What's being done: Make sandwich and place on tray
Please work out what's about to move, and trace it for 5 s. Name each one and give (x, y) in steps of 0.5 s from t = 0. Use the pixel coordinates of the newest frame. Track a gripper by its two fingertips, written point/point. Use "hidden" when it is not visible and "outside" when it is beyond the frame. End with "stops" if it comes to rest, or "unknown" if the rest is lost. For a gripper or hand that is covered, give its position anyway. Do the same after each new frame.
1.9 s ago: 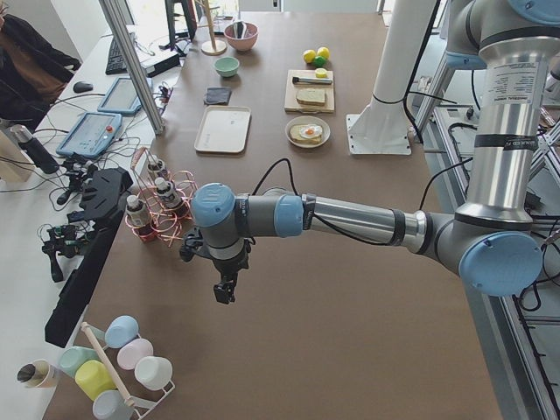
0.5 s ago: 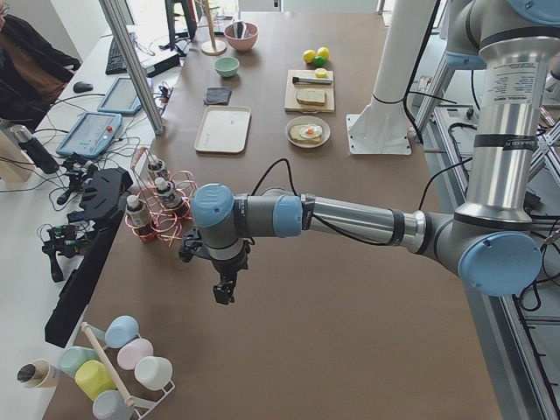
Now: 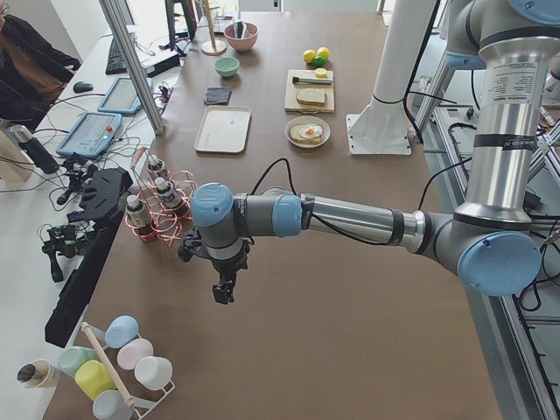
robot's left gripper: (231, 300)/(244, 270) (231, 300)/(244, 270) (230, 301)/(243, 271) (230, 301)/(243, 271) (229, 300)/(243, 271) (228, 299)/(242, 269) (222, 295)/(237, 265) (212, 288)/(231, 261) (209, 287)/(226, 259) (209, 268)/(226, 241) (212, 247)/(229, 221)
robot's right gripper: (276, 7)/(276, 0) (276, 8)/(276, 1) (276, 8)/(276, 1) (276, 8)/(276, 1) (277, 9)/(277, 2) (278, 9)/(278, 3) (278, 9)/(278, 2) (277, 9)/(278, 2) (275, 8)/(276, 1) (269, 8)/(269, 1) (260, 16)/(261, 9)

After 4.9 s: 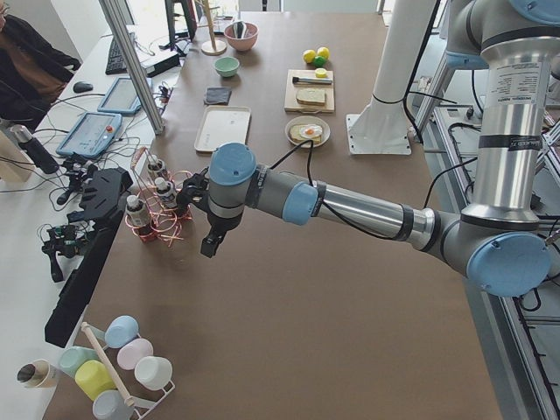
robot's left gripper: (212, 249)/(229, 222) (219, 232)/(232, 206) (233, 207)/(241, 182) (243, 183)/(246, 160) (248, 171)/(250, 149) stops
robot's right gripper: (261, 14)/(262, 7) (260, 24)/(259, 18) (265, 30)/(262, 26) (267, 43)/(267, 38) (280, 62)/(280, 57) (297, 73)/(297, 68) (307, 85)/(306, 80) (307, 92)/(306, 87) (308, 94)/(308, 90) (309, 93)/(308, 92) (306, 89)/(306, 89)

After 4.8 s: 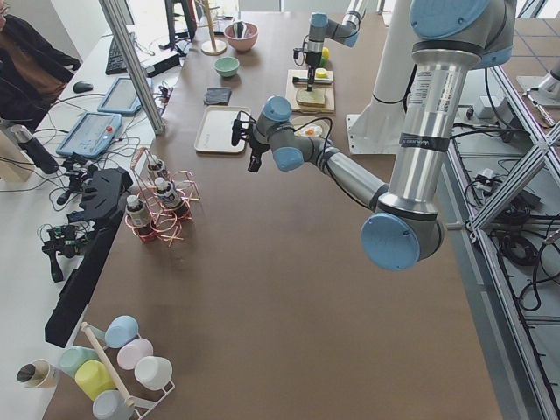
plain bread slice: (311, 97) (308, 102) (305, 106) (305, 113) (306, 120) (306, 126) (306, 127) (306, 127) (306, 127) (306, 127) hidden
robot's left gripper: (250, 170)/(252, 149) (249, 170)/(251, 149) (249, 170)/(251, 150) (249, 172)/(251, 151) (249, 173)/(251, 152) (249, 173)/(251, 152) (249, 173)/(251, 153) (248, 171)/(250, 151) (248, 163)/(251, 143) (262, 154)/(263, 134) (282, 150)/(282, 132)
robot's right gripper: (307, 90)/(307, 89) (305, 91)/(305, 91) (302, 98)/(302, 98) (302, 110)/(302, 110) (303, 117)/(303, 117) (305, 120)/(305, 119) (305, 120)/(305, 120) (303, 119)/(304, 116) (287, 104)/(291, 101) (268, 82)/(273, 79) (262, 68)/(266, 65)

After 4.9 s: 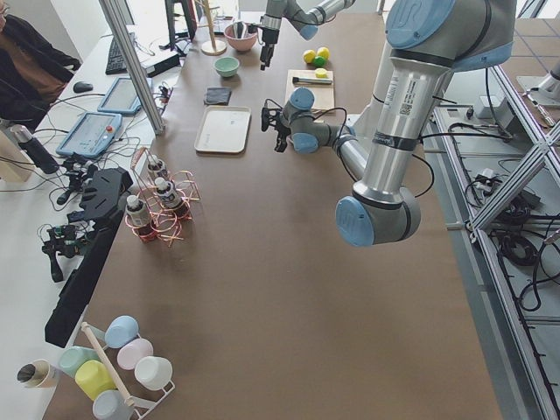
plain bread slice: hidden hidden hidden (306, 127) (306, 127) (306, 127) (306, 126) (304, 120) (297, 114) (275, 110) (254, 107)
white plate with egg toast: (307, 132) (307, 132) (307, 132) (307, 132) (307, 132) (307, 131) (307, 130) (306, 124) (299, 117) (277, 114) (255, 111)
robot's left gripper: (279, 150)/(279, 132) (298, 150)/(298, 135) (301, 150)/(301, 142) (303, 150)/(303, 143) (304, 152)/(304, 145) (306, 150)/(306, 145) (306, 147)/(306, 146) (305, 141)/(305, 140) (303, 134)/(303, 134) (289, 126)/(289, 125) (268, 123)/(268, 122)

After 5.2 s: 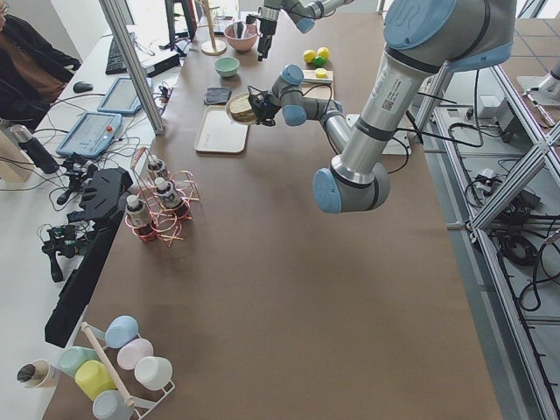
plain bread slice: (245, 106) (233, 110) (220, 113) (220, 118) (221, 122) stops
white plate with egg toast: (247, 109) (234, 113) (222, 117) (222, 121) (223, 126) stops
robot's left gripper: (259, 124)/(258, 124) (239, 129)/(239, 128) (229, 133)/(228, 133) (230, 137)/(229, 137) (231, 139)/(231, 139) (232, 142)/(230, 136) (233, 137)/(227, 120) (242, 137)/(237, 118) (240, 146)/(242, 128) (236, 152)/(239, 133) (236, 165)/(238, 146)
robot's right gripper: (260, 62)/(264, 59) (260, 62)/(265, 59) (260, 61)/(265, 59) (260, 62)/(265, 59) (260, 61)/(265, 59) (260, 61)/(264, 58) (260, 61)/(265, 58) (258, 53)/(263, 51) (252, 44)/(257, 41) (250, 36)/(254, 32) (257, 33)/(260, 27)

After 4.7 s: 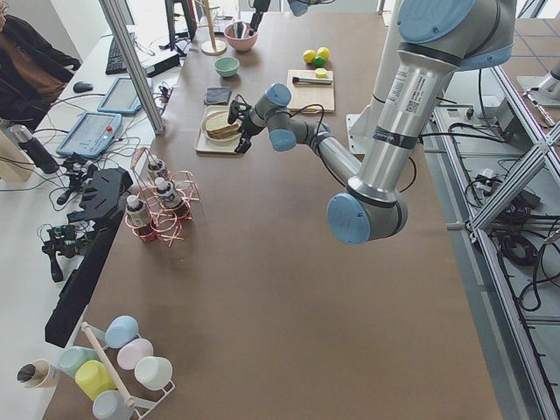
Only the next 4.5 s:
robot's left gripper: (236, 154)/(239, 136) (235, 174)/(239, 156) (222, 209)/(233, 189) (207, 255)/(223, 233) (216, 294)/(232, 267) (222, 301)/(236, 272) stops
robot's right gripper: (251, 36)/(255, 32) (263, 31)/(263, 23) (273, 15)/(270, 5) (276, 8)/outside (276, 11)/(275, 3) stops

